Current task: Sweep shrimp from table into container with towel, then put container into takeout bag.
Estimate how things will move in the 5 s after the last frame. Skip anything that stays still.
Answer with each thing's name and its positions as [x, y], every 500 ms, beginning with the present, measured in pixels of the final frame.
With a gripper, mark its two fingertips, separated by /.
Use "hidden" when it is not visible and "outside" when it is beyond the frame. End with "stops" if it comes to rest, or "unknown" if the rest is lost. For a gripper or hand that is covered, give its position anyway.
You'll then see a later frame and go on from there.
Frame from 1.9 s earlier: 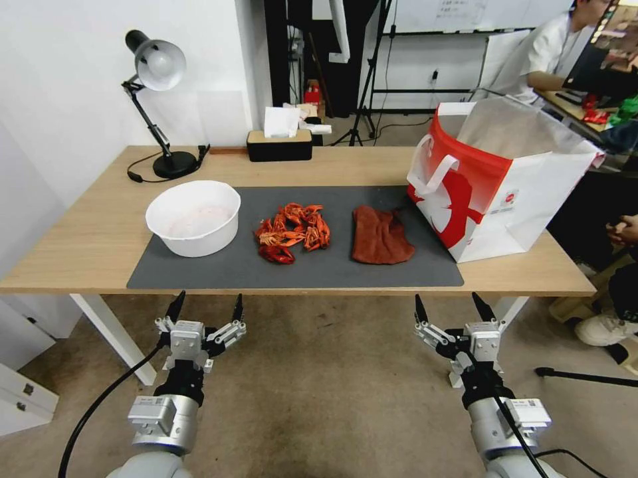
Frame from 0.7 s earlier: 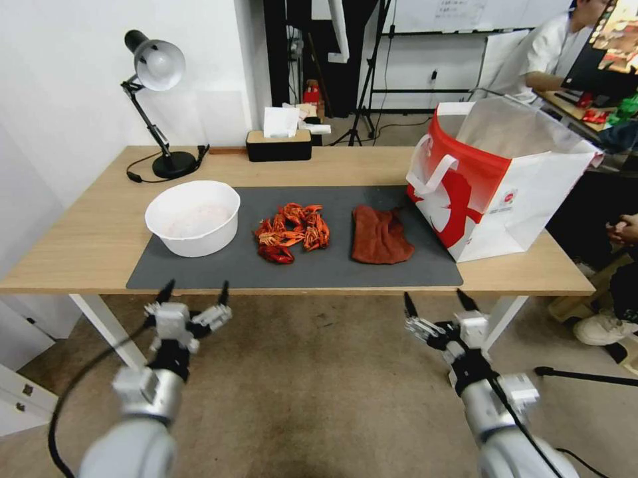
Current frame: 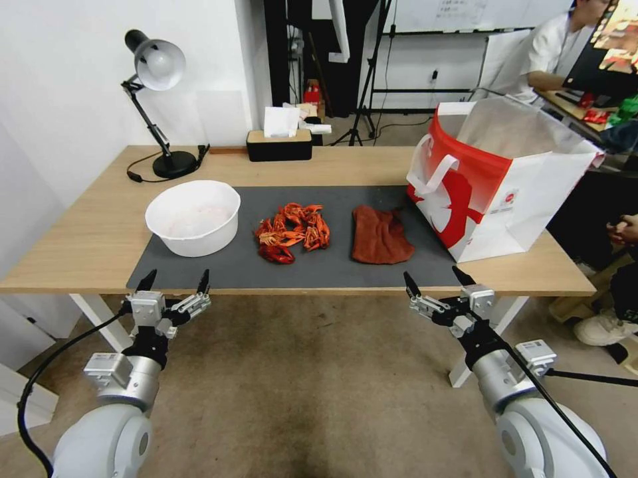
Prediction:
white plastic container: [193, 218] [193, 218] [193, 218] [193, 218] [193, 218] [195, 217] [197, 215] [191, 207] [205, 225] [255, 317] [275, 375]
robot's left gripper: [156, 274]/[206, 274] [138, 253]/[191, 258] [164, 176]/[199, 212] [176, 208]/[171, 252] [187, 223]/[172, 261] [192, 222]/[177, 257] [189, 233]/[182, 249] [182, 243]/[182, 243] [176, 244]/[176, 244] [231, 339]/[231, 340] [227, 401]/[227, 401]
robot's right gripper: [454, 268]/[407, 274] [451, 274]/[404, 280] [444, 274]/[399, 285] [439, 277]/[394, 290] [444, 280]/[399, 292] [445, 282]/[400, 294] [442, 286]/[397, 298] [444, 285]/[400, 295] [443, 282]/[399, 293] [452, 278]/[408, 288] [452, 272]/[407, 282]

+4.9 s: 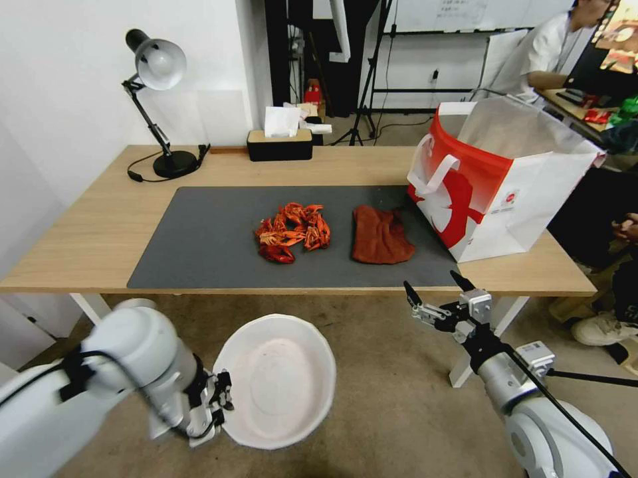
white plastic container: [274, 381] [279, 352] [283, 329] [283, 318] [280, 319] [278, 322] [277, 324] [275, 327] [278, 321] [283, 317] [287, 317]
reddish-brown towel: [380, 236] [380, 236] [380, 236] [380, 236] [379, 235] [367, 224] [350, 205] [333, 186] [322, 202] [318, 213] [312, 222]
robot's left gripper: [229, 406]/[228, 406] [241, 381]/[241, 381] [253, 348]/[252, 348] [252, 341]/[252, 341] [248, 342]/[248, 342] [249, 344]/[249, 344] [249, 343]/[249, 343] [242, 345]/[242, 346] [245, 341]/[244, 341] [251, 340]/[251, 340] [254, 340]/[253, 340]
robot's right gripper: [452, 273]/[407, 283] [452, 271]/[407, 280] [429, 247]/[392, 249] [412, 214]/[375, 218] [394, 224]/[359, 226] [384, 232]/[369, 232] [363, 199]/[360, 199] [333, 178]/[331, 180] [320, 196]/[319, 198] [318, 210]/[317, 212] [312, 221]/[312, 224]

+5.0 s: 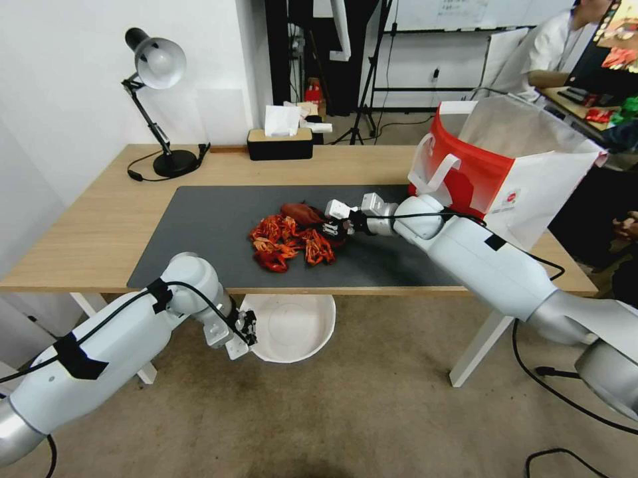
white plastic container: [287, 317] [292, 316] [294, 318] [295, 318] [296, 319] [296, 319] [294, 319] [283, 319] [271, 318] [265, 317] [261, 316]
reddish-brown towel: [312, 222] [319, 232] [325, 240] [325, 258] [325, 275] [324, 289] [322, 295] [313, 241] [305, 200] [294, 203] [283, 212]
pile of red shrimp: [289, 242] [289, 248] [290, 254] [286, 268] [283, 281] [283, 288] [284, 292] [280, 291] [274, 289] [271, 288] [268, 288]
robot's left gripper: [254, 340]/[253, 340] [259, 340]/[259, 340] [261, 342]/[261, 343] [262, 345]/[262, 345] [263, 345]/[263, 345] [263, 342]/[263, 342] [262, 344]/[261, 344] [253, 345]/[253, 345] [237, 341]/[236, 341] [234, 344]/[234, 344] [231, 342]/[231, 343]
robot's right gripper: [312, 221]/[312, 224] [319, 235]/[318, 237] [323, 248]/[322, 251] [320, 263]/[319, 266] [322, 281]/[322, 284] [323, 295]/[322, 298] [323, 301]/[322, 304] [316, 238]/[315, 241] [294, 187]/[292, 189] [303, 197]/[301, 199] [284, 214]/[283, 216]

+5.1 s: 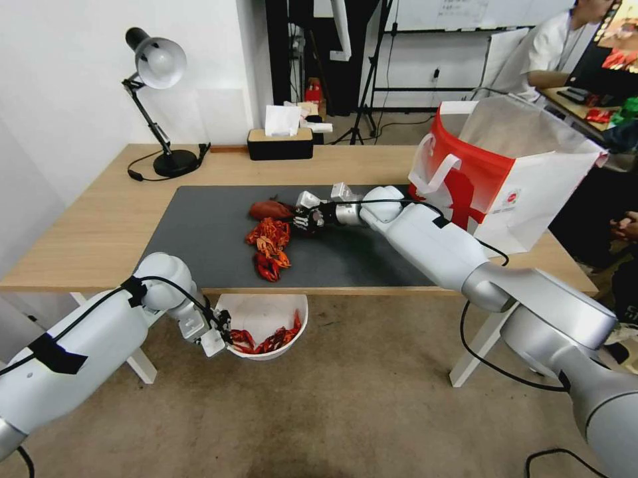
white plastic container: [260, 316] [257, 316] [256, 315] [257, 314] [260, 312] [262, 310] [263, 309] [260, 313] [256, 320] [249, 318] [244, 316]
reddish-brown towel: [281, 214] [278, 226] [277, 235] [278, 245] [281, 255] [283, 265] [292, 277] [294, 294] [286, 237] [268, 236] [254, 246]
pile of red shrimp: [267, 288] [264, 292] [264, 297] [265, 303] [266, 307] [268, 312] [267, 316] [263, 322] [259, 325] [253, 322] [249, 322]
robot's left gripper: [230, 342]/[230, 342] [226, 343]/[226, 343] [224, 343]/[224, 343] [226, 342]/[226, 342] [228, 338]/[227, 338] [230, 335]/[230, 335] [233, 334]/[233, 334] [229, 338]/[229, 338] [223, 345]/[223, 345] [216, 344]/[216, 344] [209, 342]/[209, 342]
robot's right gripper: [283, 215]/[283, 217] [282, 230]/[282, 232] [282, 242]/[281, 245] [282, 251]/[282, 253] [286, 259]/[286, 262] [289, 273]/[289, 276] [298, 285]/[298, 288] [296, 297]/[296, 300] [286, 222]/[285, 225] [280, 219]/[280, 221] [250, 250]/[250, 252]

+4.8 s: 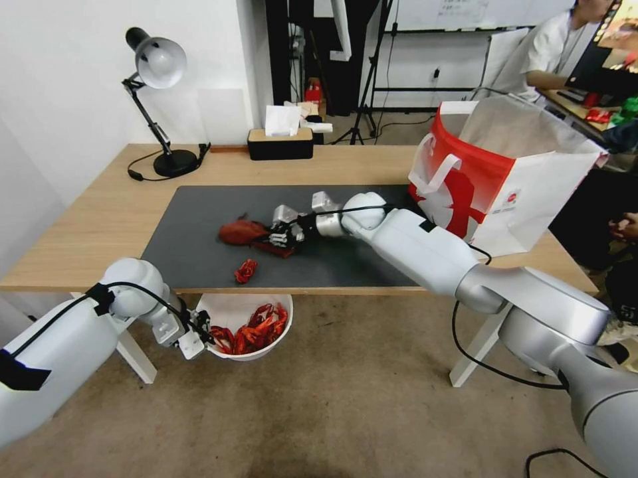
white plastic container: [244, 317] [243, 315] [240, 314] [240, 314] [241, 316] [243, 318] [245, 320] [246, 322] [256, 326] [255, 360] [260, 364]
reddish-brown towel: [257, 236] [249, 262] [243, 288] [269, 238] [341, 212] [378, 226] [380, 233] [383, 240] stops
pile of red shrimp: [249, 321] [248, 324] [245, 326] [244, 327] [247, 329] [249, 331] [251, 333] [253, 335] [262, 339] [261, 377] [269, 383]
robot's left gripper: [212, 342]/[212, 343] [210, 341]/[209, 341] [208, 341]/[208, 341] [207, 341]/[207, 341] [208, 342]/[208, 342] [210, 344]/[210, 344] [212, 348]/[212, 348] [213, 349]/[213, 350] [224, 355]/[224, 355] [218, 385]/[217, 385] [221, 393]/[221, 393]
robot's right gripper: [256, 237]/[256, 239] [253, 271]/[253, 273] [247, 296]/[247, 299] [248, 239]/[247, 242] [340, 201]/[337, 202] [382, 219]/[372, 219] [406, 220]/[373, 220] [444, 205]/[398, 215] [478, 311]/[429, 314] [468, 320]/[421, 321] [468, 322]/[422, 324]

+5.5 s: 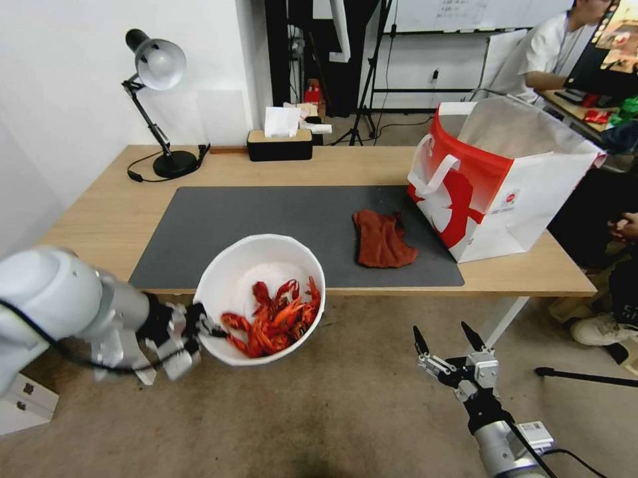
white plastic container: [259, 300] [233, 229] [268, 209] [326, 164] [393, 117] [457, 87] [492, 84] [486, 122] [483, 163] [483, 171] [484, 171]
pile of red shrimp: [271, 321] [245, 242] [275, 219] [328, 175] [389, 134] [449, 109] [484, 105] [484, 127] hidden hidden hidden
robot's left gripper: [226, 339]/[226, 339] [217, 279]/[217, 279] [250, 260]/[250, 260] [310, 207]/[310, 207] [364, 151]/[364, 151] [439, 118]/[439, 118] [471, 144]/[471, 144] [483, 132]/[470, 153] [509, 112]/[485, 163] [501, 82]/[498, 137] [435, 68]/[484, 82]
robot's right gripper: [463, 325]/[417, 329] [459, 324]/[411, 329] [460, 326]/[413, 331] [465, 327]/[417, 330] [464, 333]/[416, 336] [464, 338]/[416, 341] [465, 339]/[418, 343] [459, 338]/[413, 342] stops

